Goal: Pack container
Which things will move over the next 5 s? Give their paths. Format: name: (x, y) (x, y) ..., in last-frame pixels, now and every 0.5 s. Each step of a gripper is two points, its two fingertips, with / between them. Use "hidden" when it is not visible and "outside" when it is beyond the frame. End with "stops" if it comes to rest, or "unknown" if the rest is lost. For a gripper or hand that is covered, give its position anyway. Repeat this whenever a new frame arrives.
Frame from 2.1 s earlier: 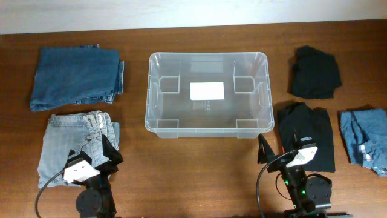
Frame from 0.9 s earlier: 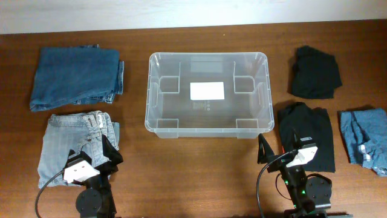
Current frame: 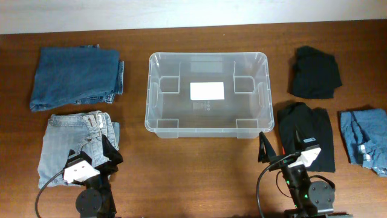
robot's right gripper: (262, 132)/(291, 126) (288, 128)/(328, 123) (297, 98)/(339, 98) (320, 96)/(349, 107) (317, 115)/(339, 130) (327, 120)/(349, 134) (325, 121)/(346, 135) (320, 124)/(341, 137) (311, 122)/(332, 132) (304, 121)/(323, 132) (302, 124)/(317, 134)

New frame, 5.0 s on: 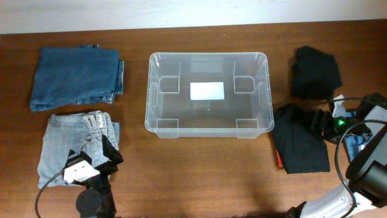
black garment with red trim: (301, 139) (291, 140) (303, 120) (318, 85) (263, 69) (221, 77) (204, 92) (204, 93) (216, 95) (199, 95) (221, 97)
robot's right gripper: (302, 124)/(317, 134) (302, 130)/(303, 132) (308, 113)/(308, 113) (334, 63)/(334, 64) (252, 43)/(252, 43) (203, 50)/(203, 50) (204, 69)/(204, 69) (207, 74)/(207, 74) (213, 73)/(214, 73) (198, 75)/(199, 75) (229, 86)/(232, 88)

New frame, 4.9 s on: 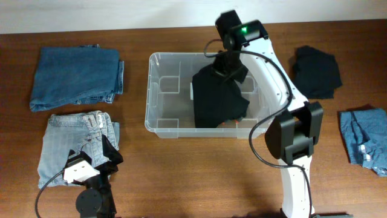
black garment with red trim: (220, 97) (226, 98) (226, 98) (226, 99) (229, 103) stops
robot's right gripper: (225, 81)/(226, 81) (250, 86)/(254, 87) (240, 75)/(247, 75) (234, 93)/(236, 93) (238, 107)/(242, 106) (236, 88)/(245, 86) (235, 115)/(243, 114) (233, 117)/(241, 116) (237, 121)/(243, 120) (238, 99)/(247, 98) (235, 94)/(244, 93)

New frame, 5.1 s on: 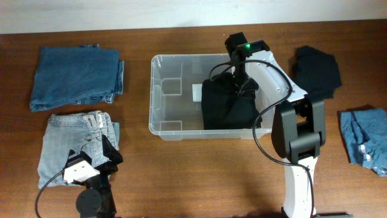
small black garment: (316, 73) (316, 73) (316, 73) (316, 73) (316, 73) (315, 73) (315, 73) (314, 73) (313, 72) (317, 68) (327, 62)
robot's right gripper: (235, 94)/(243, 93) (235, 89)/(252, 87) (296, 54)/(325, 68) (349, 66)/(370, 89) (326, 68)/(338, 92) (317, 78)/(328, 101) (317, 77)/(327, 99) (315, 72)/(325, 94) (318, 82)/(323, 91) (321, 90)/(321, 90) (332, 67)/(332, 67)

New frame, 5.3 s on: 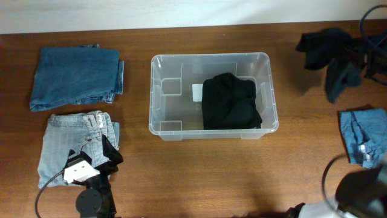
small black garment: (333, 58) (243, 59) (198, 84) (179, 85) (170, 83) (156, 79) (162, 86) (187, 92) (201, 94) stops
robot's right gripper: (335, 41)/(335, 41) (246, 53)/(246, 53) (202, 74)/(202, 74) (173, 69)/(173, 69) (168, 74)/(168, 74) (145, 65)/(145, 65) (158, 77)/(158, 77) (197, 79)/(198, 80) (203, 76)/(223, 79) (213, 77)/(230, 78) (226, 88)/(230, 88)

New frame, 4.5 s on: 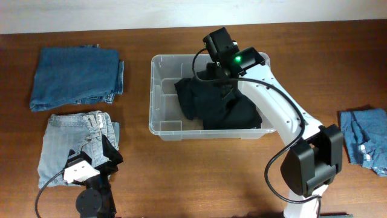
small black garment: (201, 96) (201, 96) (201, 97) (197, 97) (190, 98) (187, 99) stops
robot's right gripper: (213, 77)/(230, 78) (226, 88)/(230, 88) (211, 94)/(214, 94) (198, 101)/(200, 101) (182, 101)/(184, 101) (188, 97)/(191, 97) (185, 84)/(188, 84) (179, 93)/(181, 93) (192, 76)/(196, 76) (200, 97)/(203, 96) (196, 89)/(206, 87)

